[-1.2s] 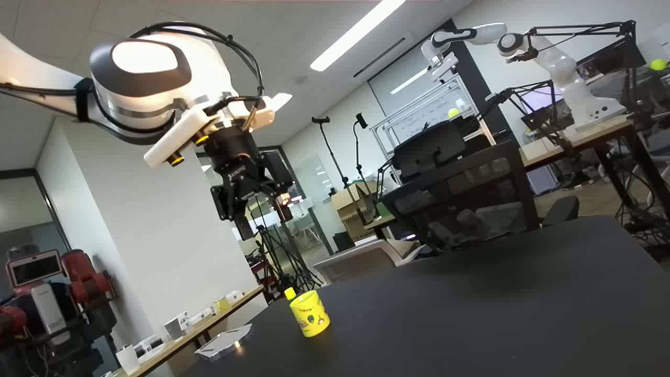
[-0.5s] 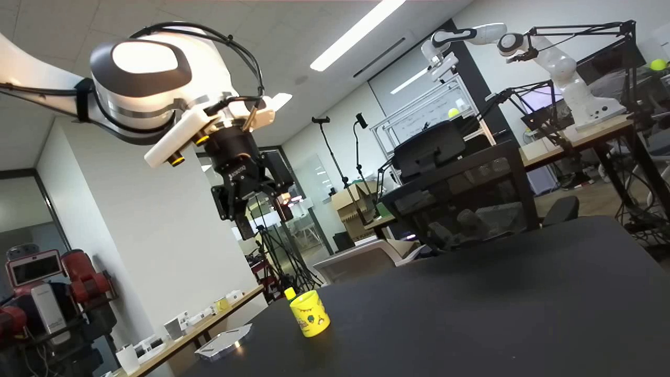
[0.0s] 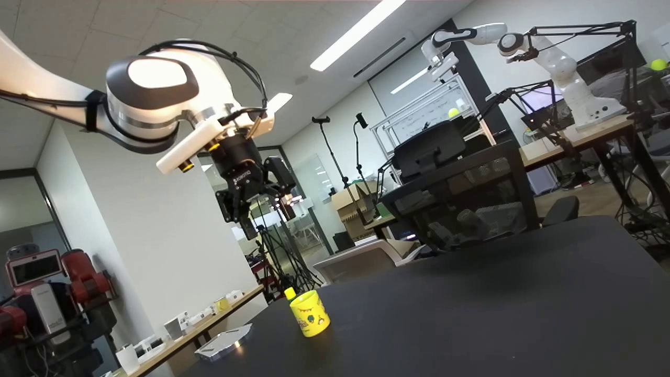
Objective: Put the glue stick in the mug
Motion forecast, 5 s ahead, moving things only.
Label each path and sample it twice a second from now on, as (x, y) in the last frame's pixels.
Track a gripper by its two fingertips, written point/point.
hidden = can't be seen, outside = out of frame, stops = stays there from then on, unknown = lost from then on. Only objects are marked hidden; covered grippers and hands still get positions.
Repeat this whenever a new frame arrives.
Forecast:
gripper: (290, 219)/(255, 237) (299, 230)/(268, 246) (295, 246)/(269, 261) (295, 253)/(271, 268) (298, 249)/(274, 264) (306, 251)/(283, 266) (297, 266)/(275, 280) (300, 274)/(280, 289) (299, 281)/(279, 296) (301, 289)/(282, 302) (296, 296)/(288, 302)

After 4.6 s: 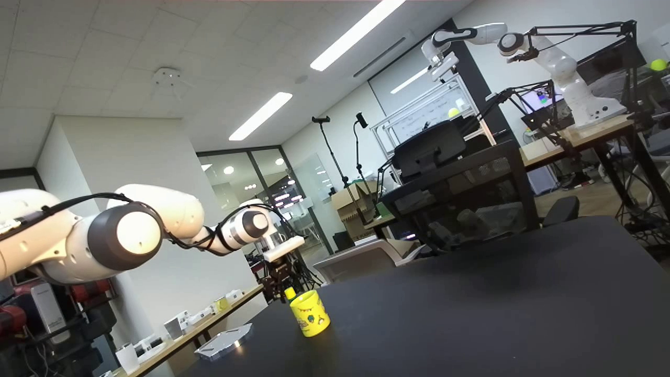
green and yellow glue stick: (295, 304) (294, 303) (288, 279) (286, 261) (293, 264) (288, 272) (286, 281) (287, 290) (289, 299) (288, 292) (286, 278)
gripper: (301, 292)/(285, 303) (295, 295)/(287, 300) (291, 269)/(283, 274) (285, 251)/(278, 256) (295, 256)/(287, 261) (289, 262)/(280, 267) (290, 265)/(281, 270) (292, 282)/(282, 287) (291, 290)/(280, 295) (290, 287)/(280, 293) (287, 264)/(277, 270)

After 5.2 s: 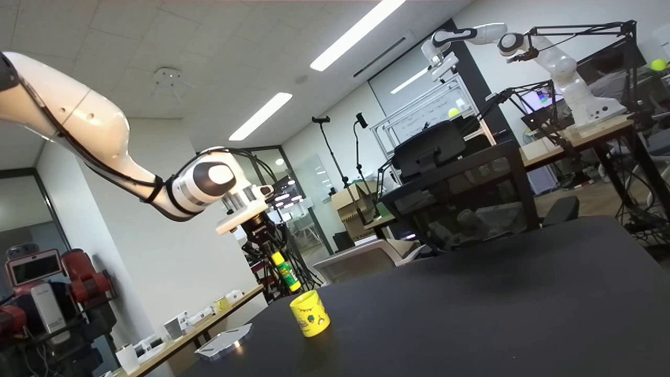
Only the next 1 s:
green and yellow glue stick: (286, 271) (295, 282) (308, 304)
gripper: (287, 261)/(277, 266) (296, 271)/(286, 277) (305, 282)/(292, 289)

